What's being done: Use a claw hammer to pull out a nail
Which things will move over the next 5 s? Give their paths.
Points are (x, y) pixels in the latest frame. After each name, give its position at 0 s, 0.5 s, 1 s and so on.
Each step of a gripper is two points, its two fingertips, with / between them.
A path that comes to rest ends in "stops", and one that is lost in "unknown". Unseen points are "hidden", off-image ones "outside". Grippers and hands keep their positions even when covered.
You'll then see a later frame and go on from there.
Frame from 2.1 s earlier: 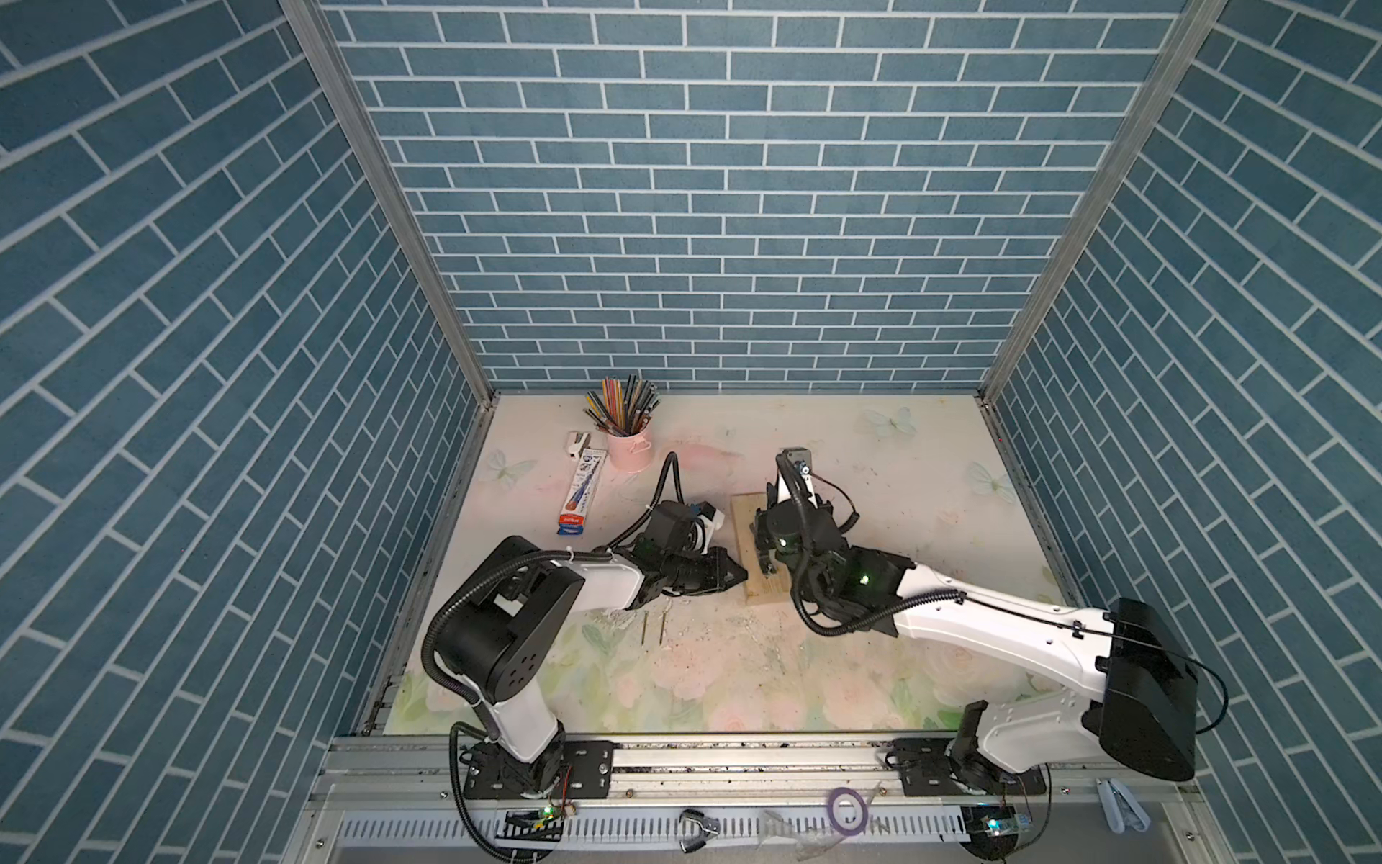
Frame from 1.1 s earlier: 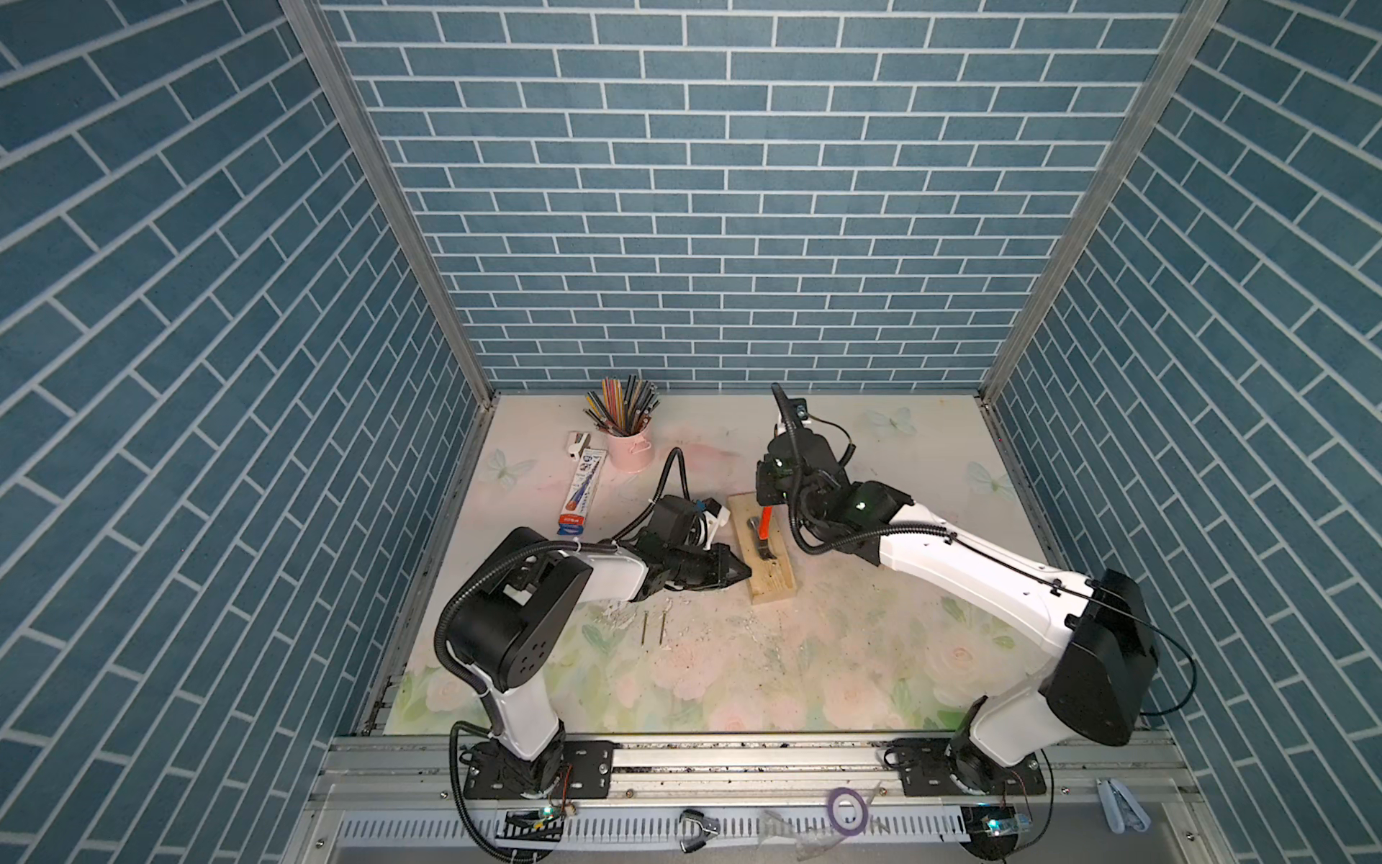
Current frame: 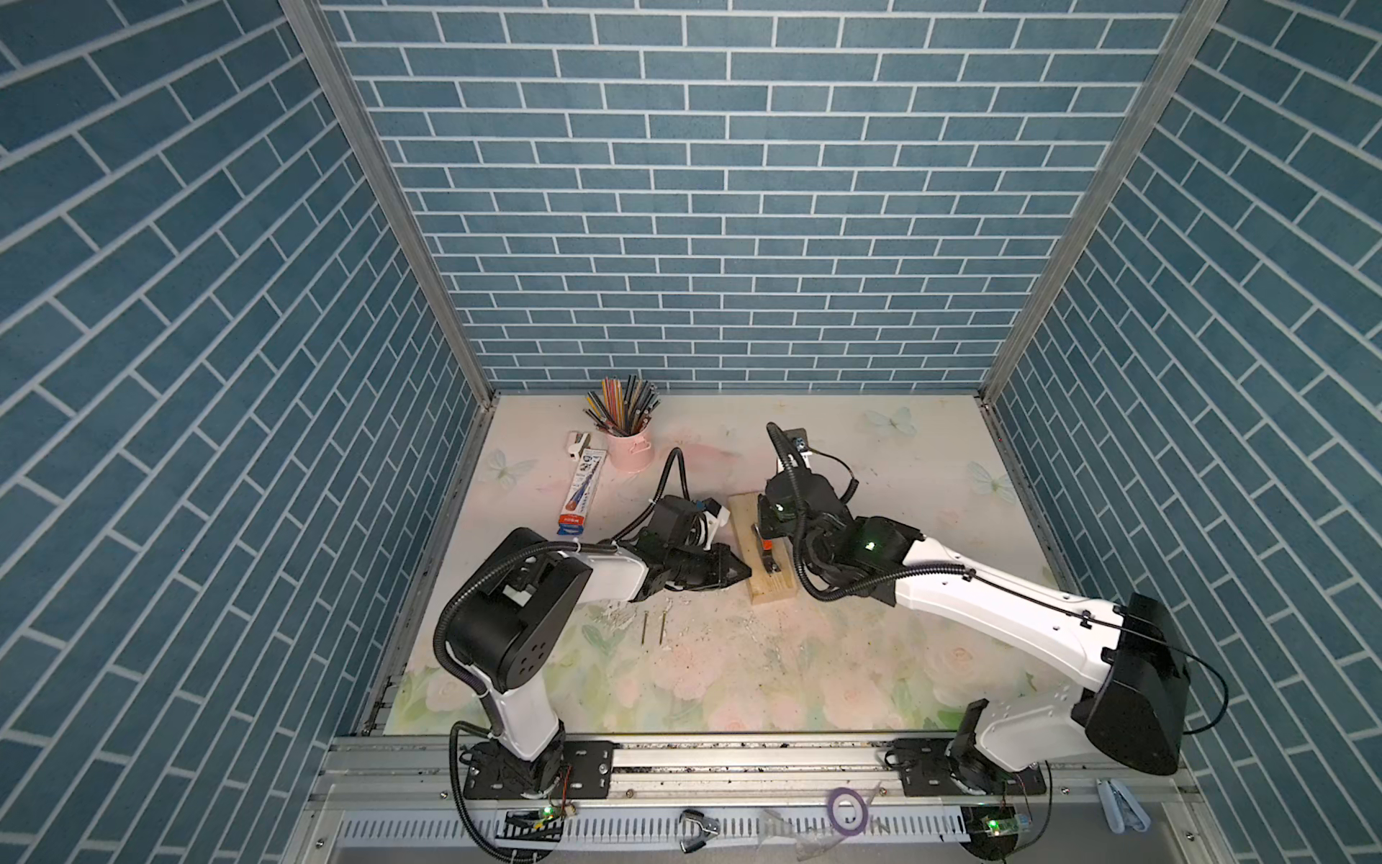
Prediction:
claw hammer with orange and black handle: (769, 538) (769, 527) (768, 517) (764, 508) (763, 449) (762, 396) stops
thin metal nail: hidden hidden hidden hidden (758, 505) (757, 468) (743, 467) hidden hidden hidden hidden
robot's left gripper: (745, 576)/(749, 575) (745, 576)/(749, 575) (745, 576)/(749, 575) (745, 575)/(749, 575) (731, 567)/(741, 566) (731, 493)/(760, 501) (740, 477)/(768, 490) (743, 468)/(766, 479) (753, 470)/(755, 471) (752, 469)/(754, 470) (771, 468)/(773, 469)
robot's right gripper: (769, 484)/(779, 483) (766, 478)/(777, 476) (757, 472)/(767, 469) (754, 463)/(764, 460) (758, 402)/(768, 400) (760, 354)/(770, 351) (750, 354)/(760, 351) (747, 352)/(756, 349) (751, 348)/(760, 345) (750, 351)/(759, 349) (747, 359)/(757, 357)

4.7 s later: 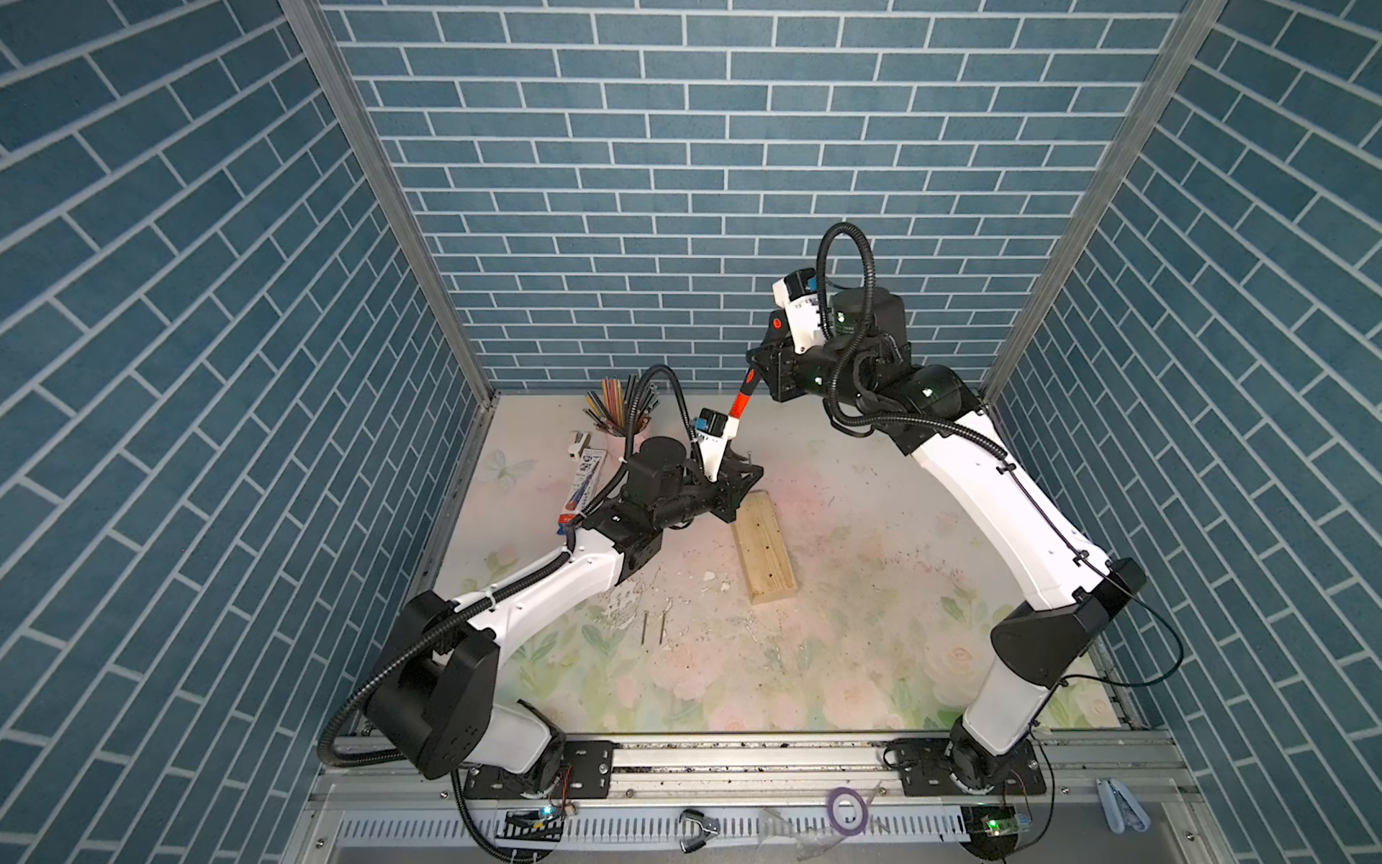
claw hammer with orange and black handle: (747, 389) (757, 393) (769, 400) (776, 406) (777, 404) (782, 406) stops
thin metal nail: hidden hidden (728, 469) hidden hidden hidden hidden hidden hidden hidden (682, 635)
robot's left gripper: (762, 471)/(763, 472) (767, 473)/(769, 474) (704, 510)/(706, 510) (653, 589)/(656, 589) (641, 597)/(643, 597) (676, 616)/(679, 616) (686, 641)/(688, 641) (682, 640)/(684, 640) (680, 639)/(684, 639) (679, 639)/(686, 639) (687, 621)/(704, 622)
robot's right gripper: (748, 355)/(758, 352) (752, 359)/(761, 357) (786, 362)/(795, 361) (782, 367)/(791, 366) (785, 368)/(794, 367) (788, 374)/(797, 372) (792, 375)/(801, 373) stops

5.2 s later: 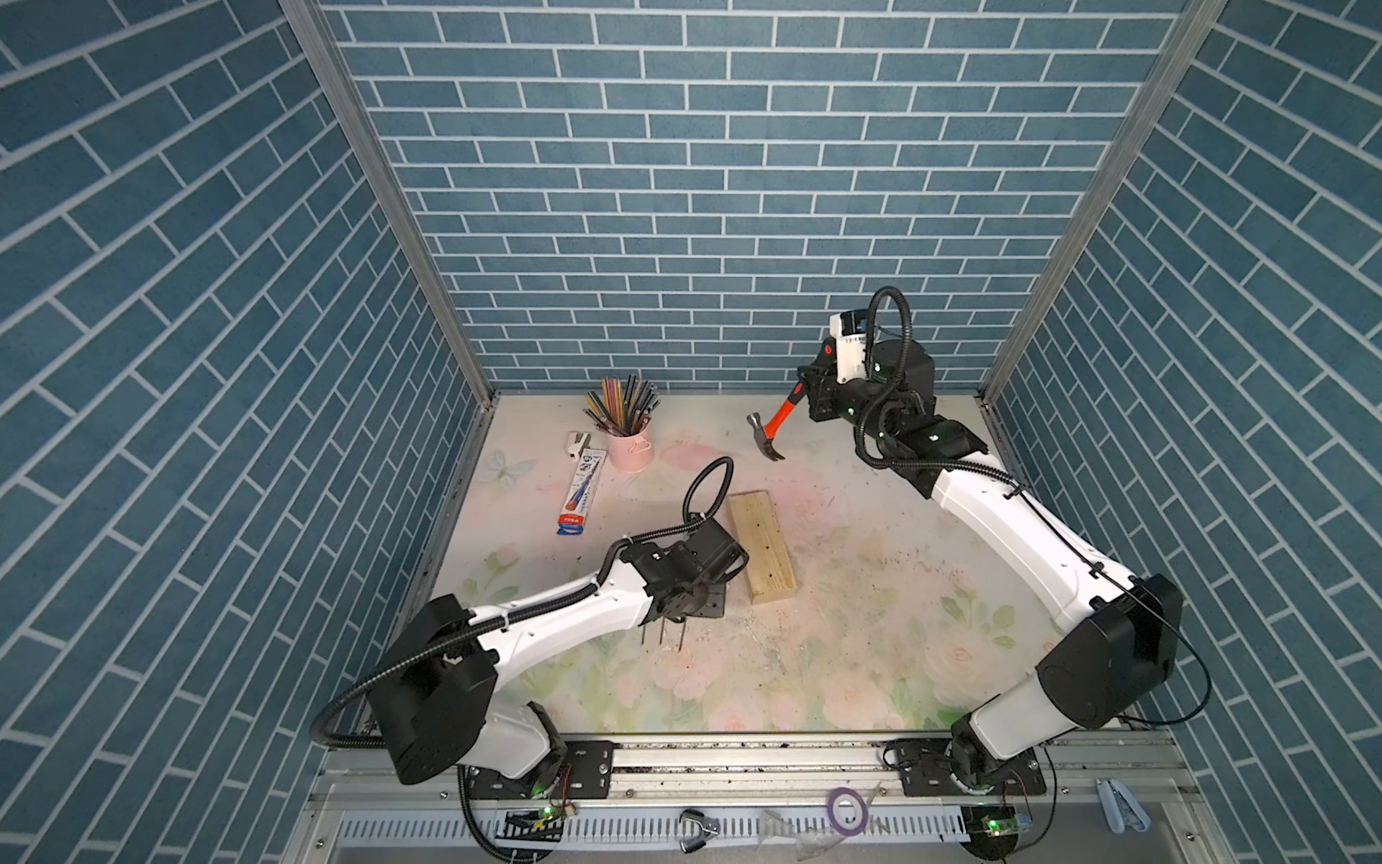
claw hammer with orange and black handle: (790, 404) (788, 406) (792, 416) (804, 421) (801, 423) (803, 423) (805, 423) (805, 421) (792, 419) (783, 422) (741, 438)
robot's left gripper: (691, 594)/(715, 596) (699, 485)/(749, 495) (729, 430)/(774, 452) (760, 432)/(797, 460) (770, 429)/(806, 457) (780, 435)/(798, 449) (795, 445)/(803, 452) (794, 446)/(802, 452) (786, 446)/(795, 452) (779, 448)/(787, 453) (735, 457)/(744, 460)
robot's right gripper: (800, 369)/(809, 368) (798, 370)/(807, 369) (801, 382)/(809, 380) (812, 388)/(820, 387) (806, 393)/(812, 392) (807, 393)/(813, 391) (809, 387)/(814, 387) (807, 386)/(812, 386) (808, 370)/(815, 369) (809, 368)/(830, 366) (840, 371)/(879, 366)

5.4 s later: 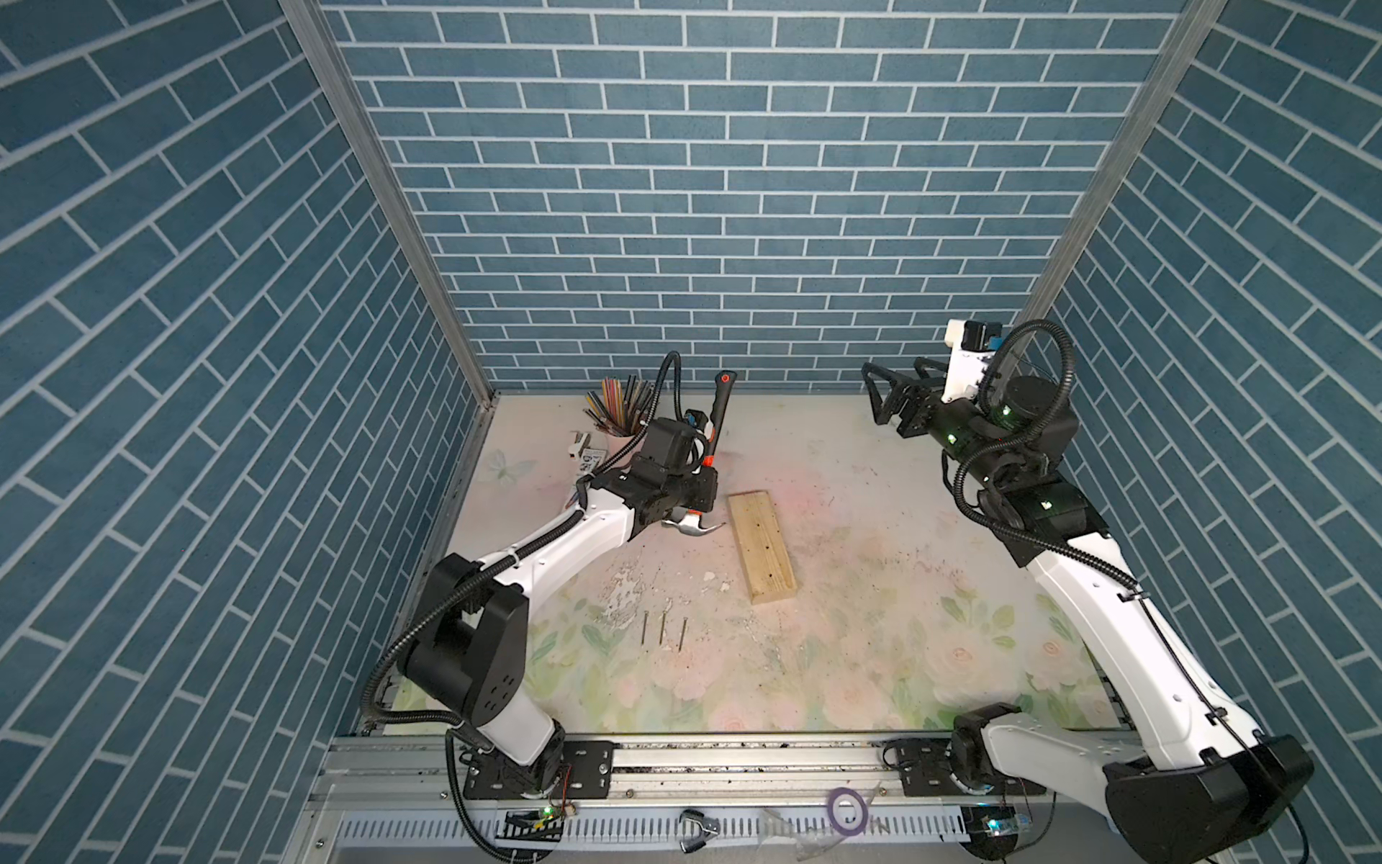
claw hammer with orange and black handle: (710, 449) (702, 486) (700, 508) (697, 514) stops
robot's left gripper: (706, 478)/(715, 480) (699, 511)/(708, 513) (696, 538)/(704, 539) (693, 538)/(702, 539) (693, 537)/(702, 538) (691, 536)/(703, 537) (682, 527)/(718, 533) (671, 450)/(717, 456) (537, 462)/(589, 457) (527, 514)/(575, 507) (538, 515)/(585, 511)
robot's right gripper: (867, 366)/(916, 361) (881, 391)/(935, 391) (904, 425)/(963, 431) (911, 429)/(971, 436) (907, 429)/(966, 436) (905, 426)/(965, 432) (905, 423)/(964, 430) (906, 425)/(964, 434) (945, 445)/(1000, 462) (957, 472)/(1013, 494) (958, 503)/(1013, 525)

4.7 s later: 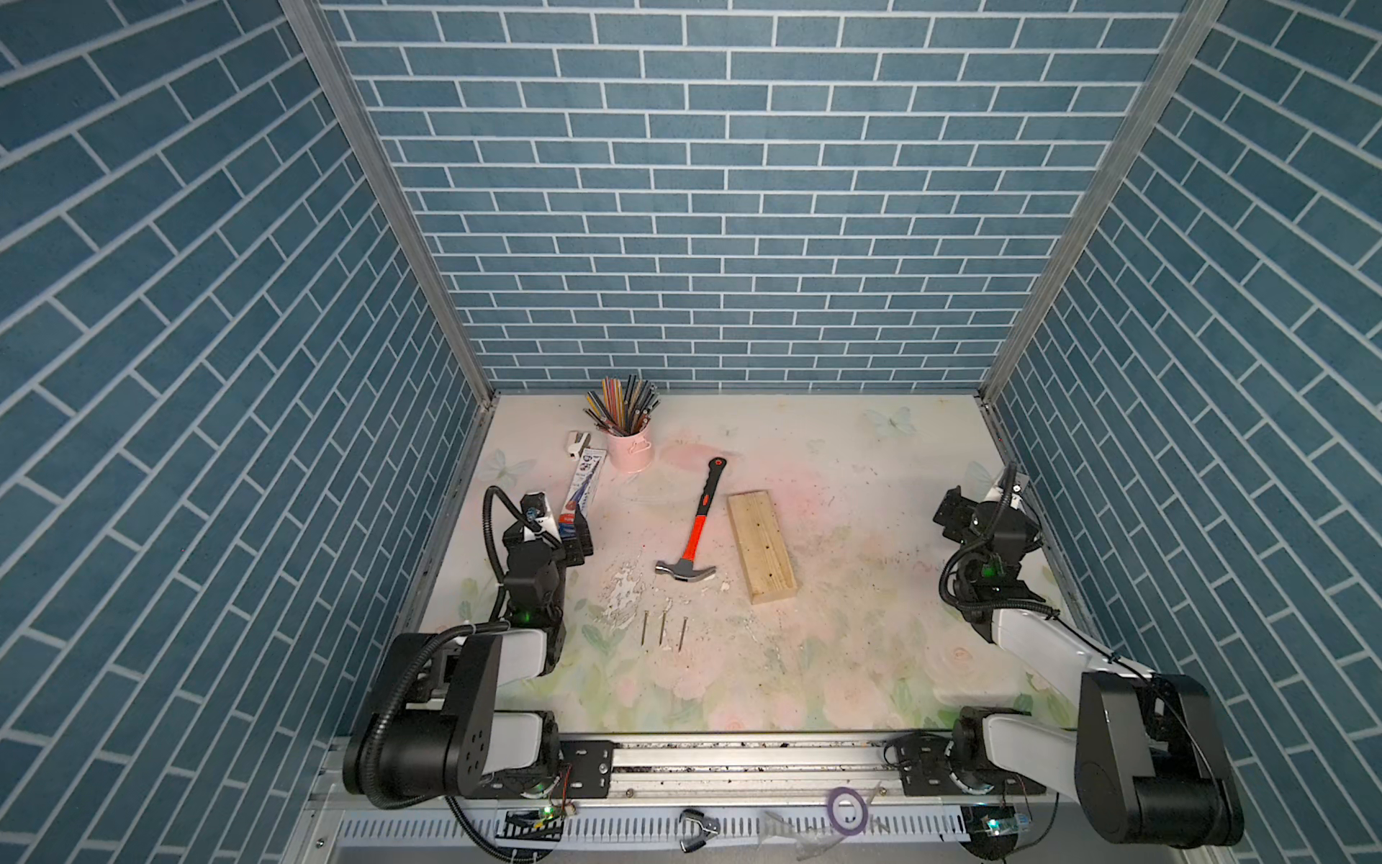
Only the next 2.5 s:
robot's right gripper: (959, 491)/(1014, 513) (952, 509)/(1006, 529) (927, 511)/(981, 522) stops

